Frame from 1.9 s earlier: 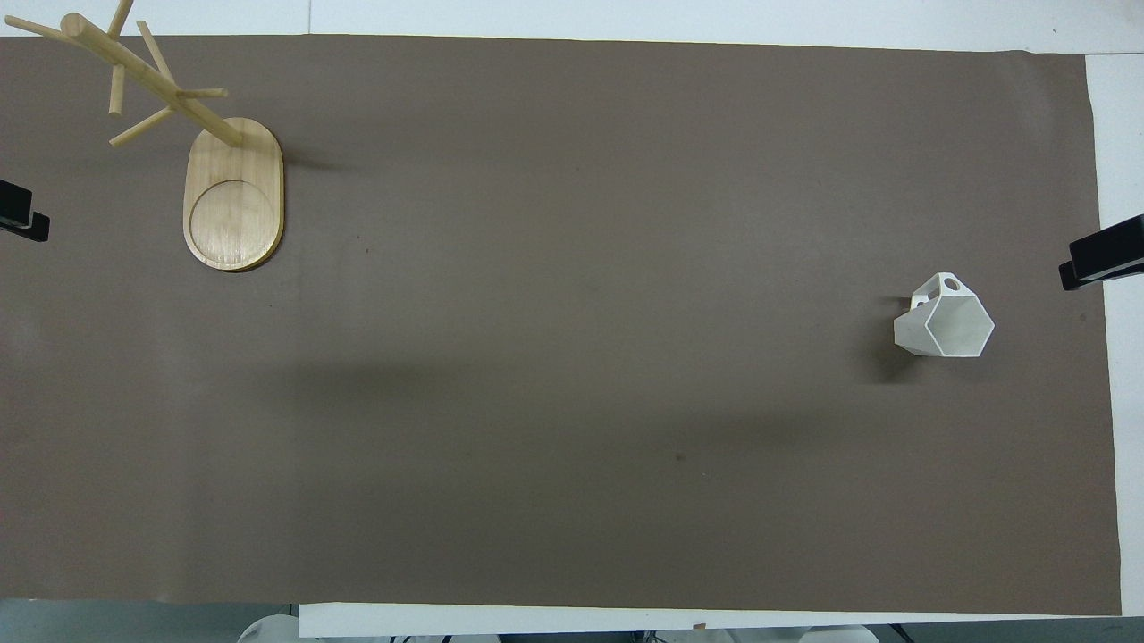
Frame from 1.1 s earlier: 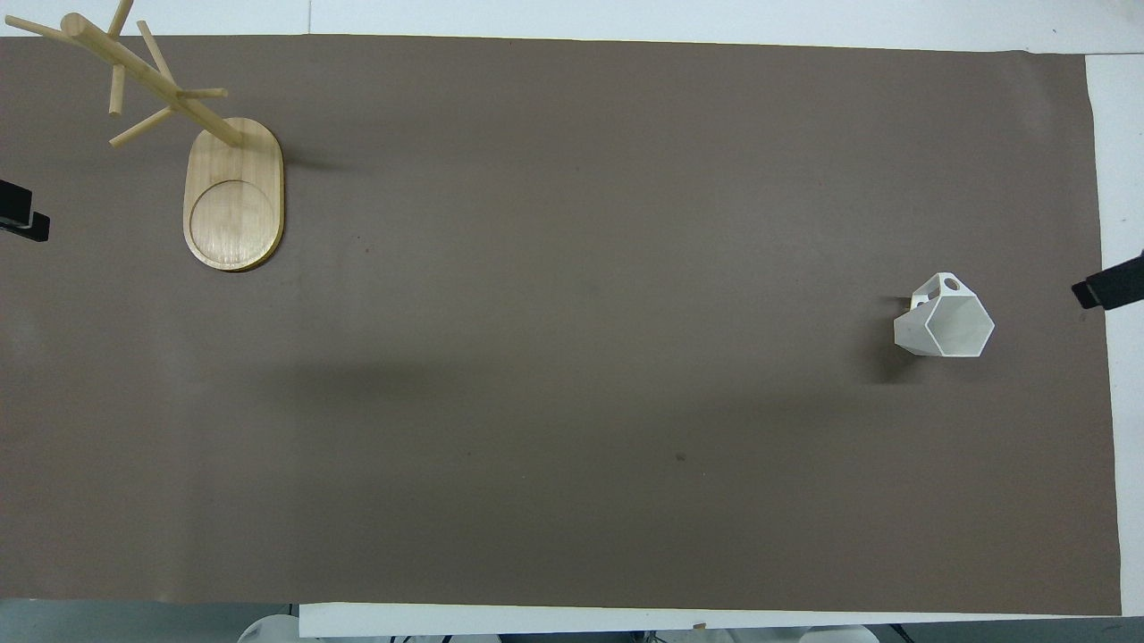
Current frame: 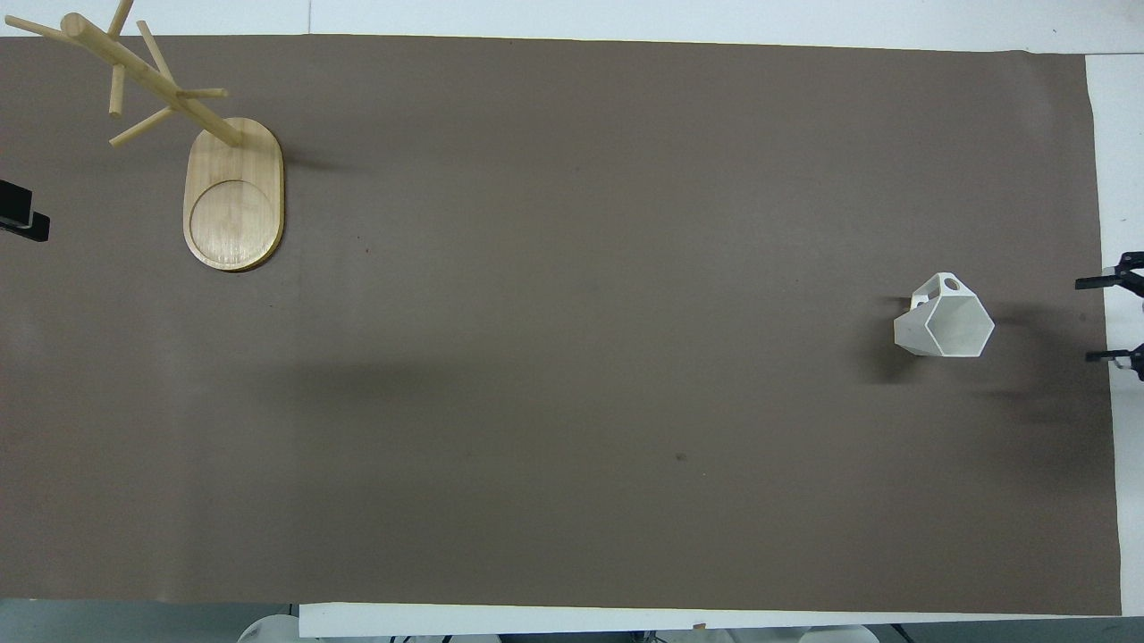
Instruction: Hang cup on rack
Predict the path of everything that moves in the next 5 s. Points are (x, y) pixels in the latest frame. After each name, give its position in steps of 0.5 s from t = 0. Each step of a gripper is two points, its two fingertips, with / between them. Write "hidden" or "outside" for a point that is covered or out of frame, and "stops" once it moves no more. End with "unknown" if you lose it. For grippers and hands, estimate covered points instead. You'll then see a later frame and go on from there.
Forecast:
white hexagonal cup: (944, 320) (944, 320) (943, 320) (941, 321) (929, 320) (860, 295) (706, 242) (569, 249) (508, 263) (497, 265) (495, 263)
robot's left gripper: (34, 229)/outside (34, 228)/outside (34, 229)/outside (34, 229)/outside (34, 229)/outside (37, 232)/outside (155, 214)/(61, 233) (421, 240)/(340, 273) (512, 261)/(437, 293) (505, 272)/(437, 301) (481, 270)/(457, 282)
robot's right gripper: (1074, 289)/(1084, 355) (981, 309)/(986, 373) (944, 293)/(948, 357) (932, 305)/(936, 368) (909, 312)/(915, 365) (845, 284)/(851, 336) (679, 224)/(684, 282) (549, 237)/(544, 292) (500, 251)/(488, 306) stops

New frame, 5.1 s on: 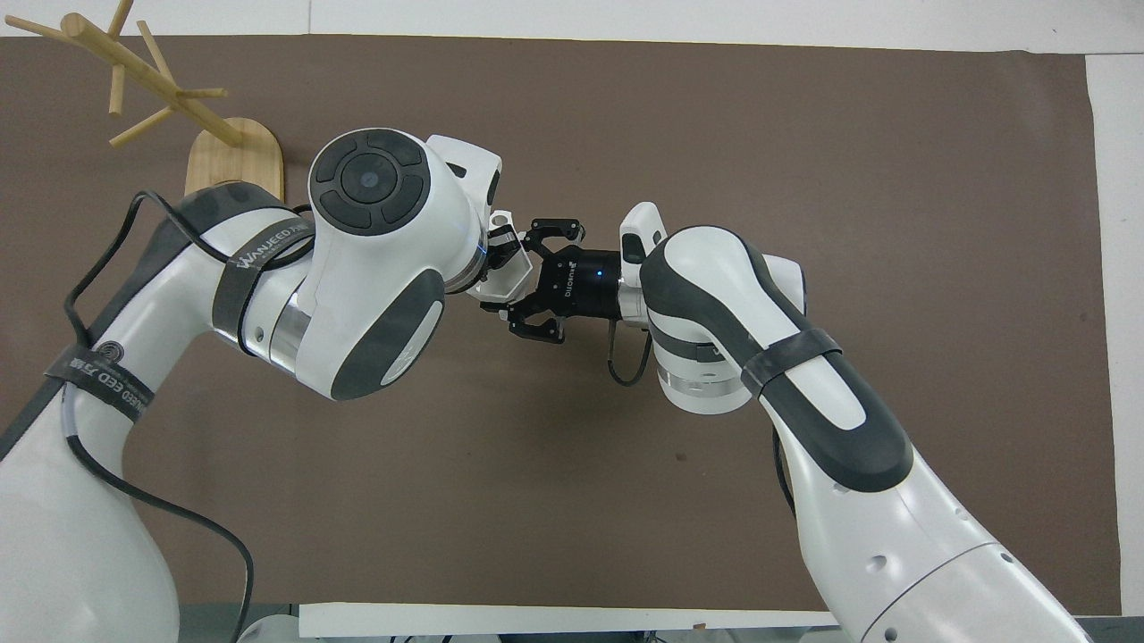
white hexagonal cup: (495, 263) (499, 257) (483, 229) (426, 179) (355, 137) (290, 117) (266, 114) (239, 119) (222, 123) stops
robot's left gripper: (477, 271)/(459, 280) (469, 273)/(467, 275) (458, 248)/(455, 250) (395, 177)/(394, 179) (323, 161)/(322, 163) (266, 141)/(265, 143) (251, 138)/(250, 140) (220, 146)/(219, 148) (203, 145)/(193, 175) (170, 165)/(119, 219) (104, 237)/(9, 264)
robot's right gripper: (496, 247)/(484, 302) (509, 233)/(493, 298) (660, 204)/(656, 274) (945, 261)/(962, 332) (1116, 256)/(1114, 338) (1136, 270)/(1074, 334) outside/(1061, 318) outside/(1057, 314) outside/(1066, 316) stops

